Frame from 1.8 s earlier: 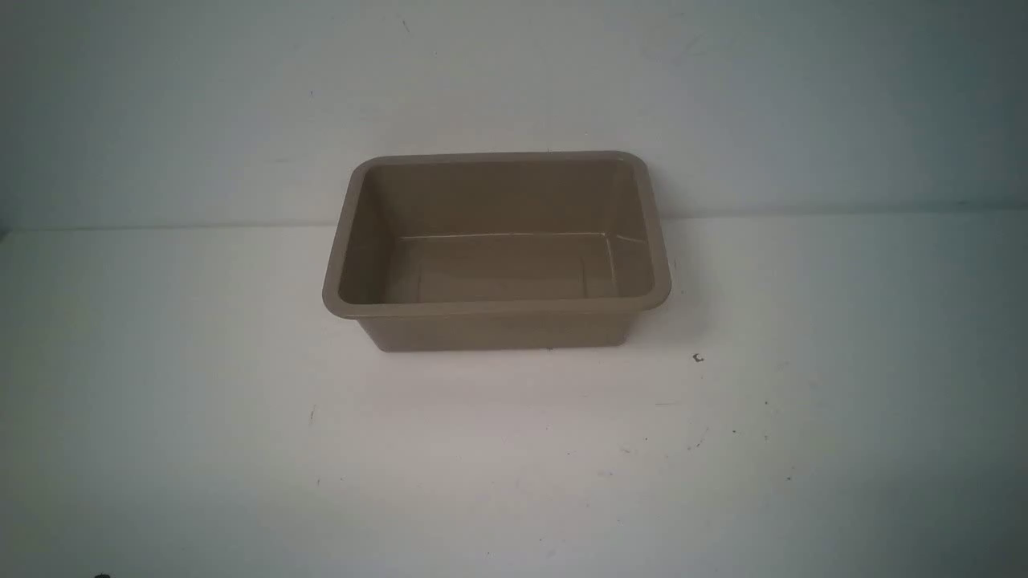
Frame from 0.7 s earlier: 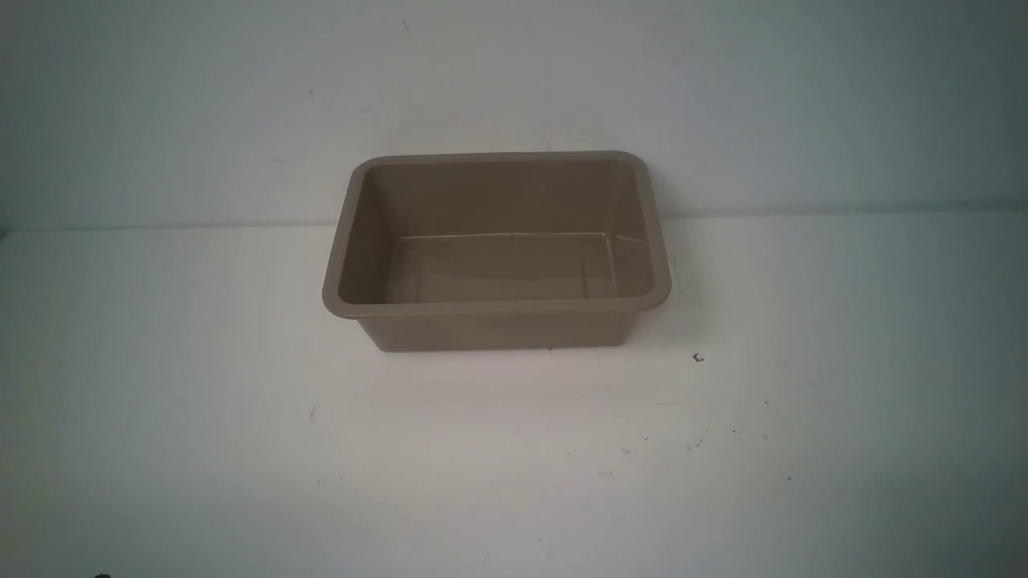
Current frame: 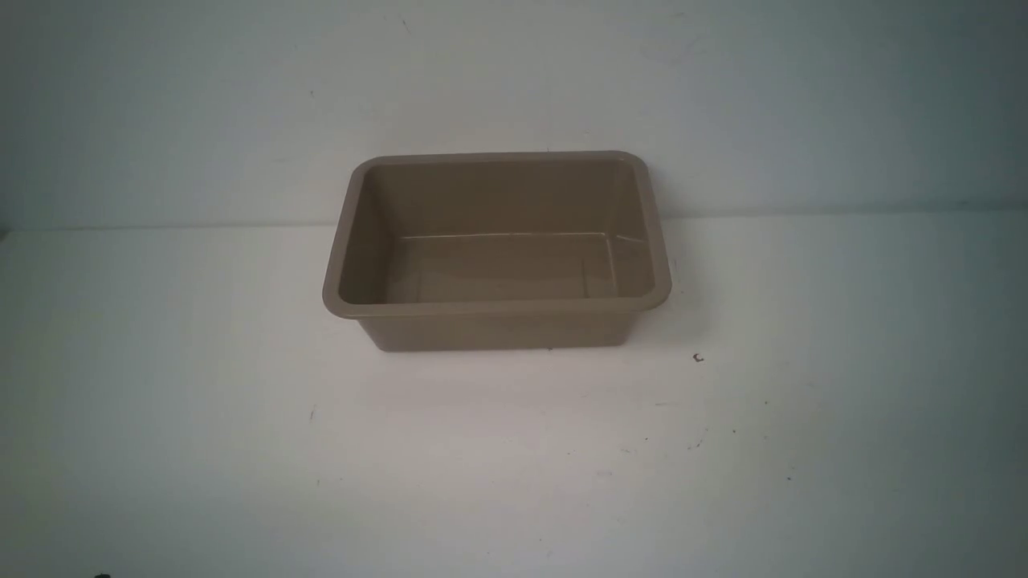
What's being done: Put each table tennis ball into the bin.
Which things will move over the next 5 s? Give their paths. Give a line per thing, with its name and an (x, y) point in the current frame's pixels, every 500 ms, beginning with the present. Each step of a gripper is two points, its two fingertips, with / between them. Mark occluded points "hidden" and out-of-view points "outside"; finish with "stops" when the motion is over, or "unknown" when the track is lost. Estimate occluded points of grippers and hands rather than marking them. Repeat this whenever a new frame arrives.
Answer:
robot's left gripper: outside outside outside outside/(45, 480) outside/(76, 493) outside/(99, 458) stops
robot's right gripper: outside outside outside outside (814, 235)/(852, 217) (778, 166)/(805, 156) (865, 76)/(900, 54) outside outside outside (902, 104)/(949, 80)

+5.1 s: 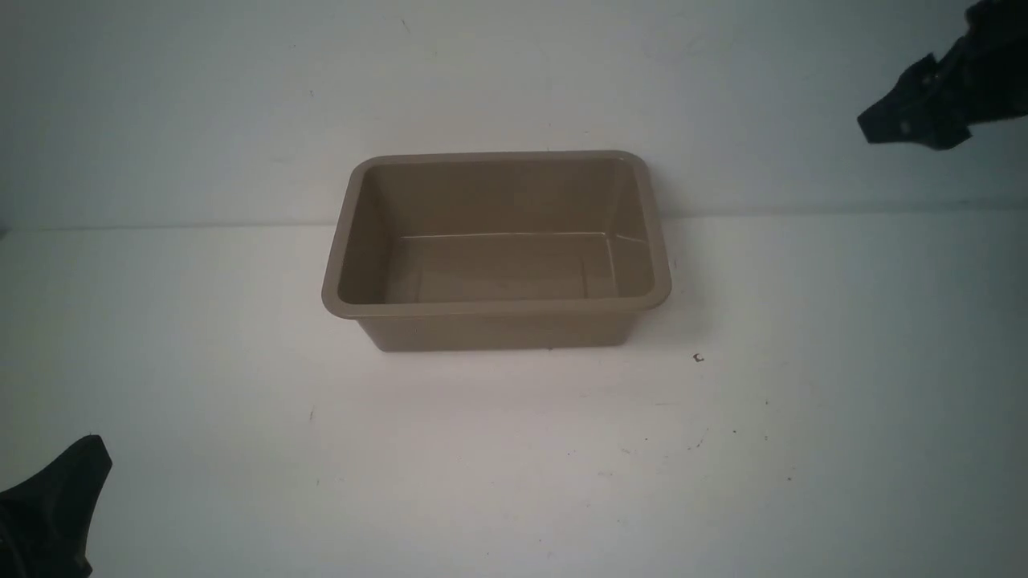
robot's right gripper: (876, 126)/(917, 101) (784, 186)/(813, 163) (744, 233)/(770, 214) (692, 274)/(708, 245) (667, 265)/(681, 233) (690, 253)/(709, 222) (731, 125)/(762, 99) (732, 74)/(767, 57) (735, 60)/(771, 43) stops

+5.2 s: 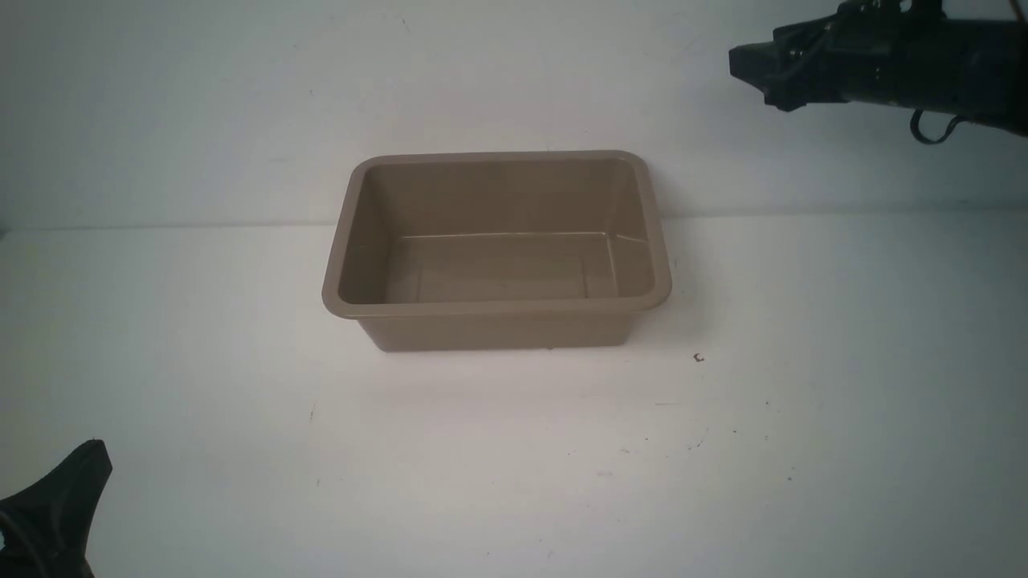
robot's right gripper: (735, 58)/(770, 41) (736, 50)/(772, 31) (735, 50)/(771, 32) (728, 53)/(763, 34) (721, 51)/(755, 33) (718, 56)/(751, 38) (719, 74)/(751, 52) (719, 75)/(750, 53) (719, 74)/(750, 52) (749, 25)/outside outside

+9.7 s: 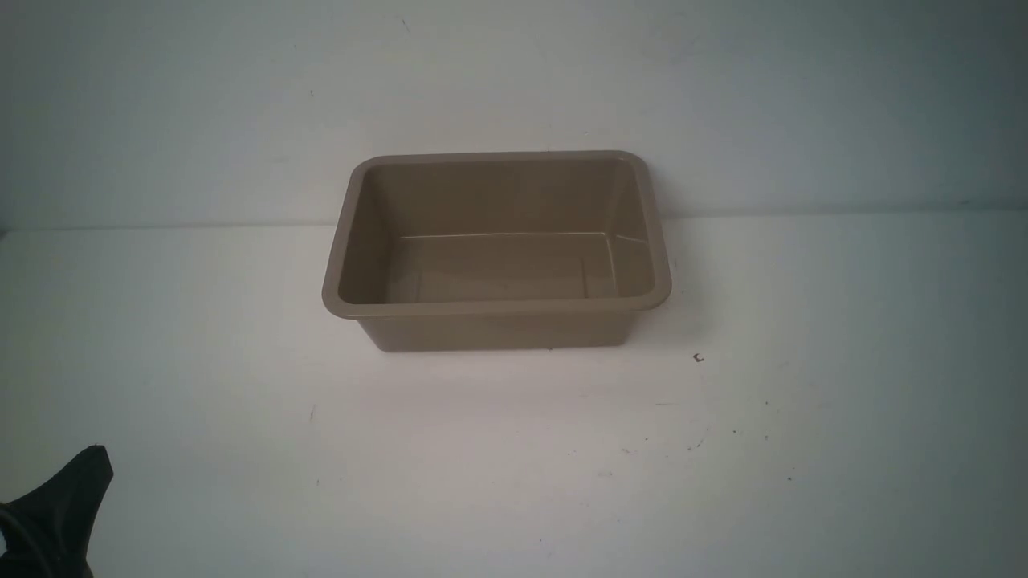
robot's left gripper: outside/(100, 464) outside/(100, 464) outside/(100, 464) outside/(100, 464) outside/(101, 460) outside/(89, 434) stops
robot's right gripper: outside outside outside outside (841, 52)/(883, 21) (770, 210)/(797, 183) (712, 256)/(725, 222) (680, 281)/(691, 247) (661, 294)/(672, 260) (655, 278)/(669, 244) (632, 296)/(646, 263)

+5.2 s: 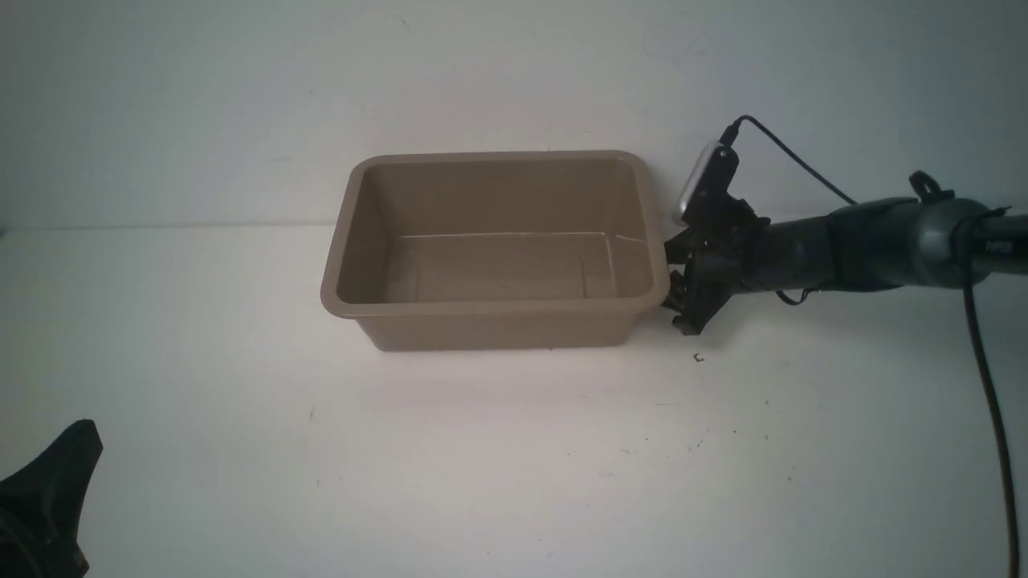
white table tennis ball: hidden hidden hidden (567, 226) (600, 268) (590, 245) (595, 236) (596, 231) stops
robot's left gripper: outside/(90, 437) outside/(90, 437) outside/(89, 435) outside/(88, 433) outside/(96, 421) (89, 271)/(168, 273) (218, 146)/(264, 172) (210, 193)/(234, 216) (291, 229)/(315, 266) (341, 250)/(365, 287) (337, 252)/(354, 274)
robot's right gripper: (639, 291)/(654, 259) (664, 265)/(681, 237) (661, 120)/(684, 90) (556, 242)/(571, 212) (576, 85)/(622, 30) outside outside (602, 10)/outside (601, 34)/outside (596, 47)/outside (594, 52)/outside

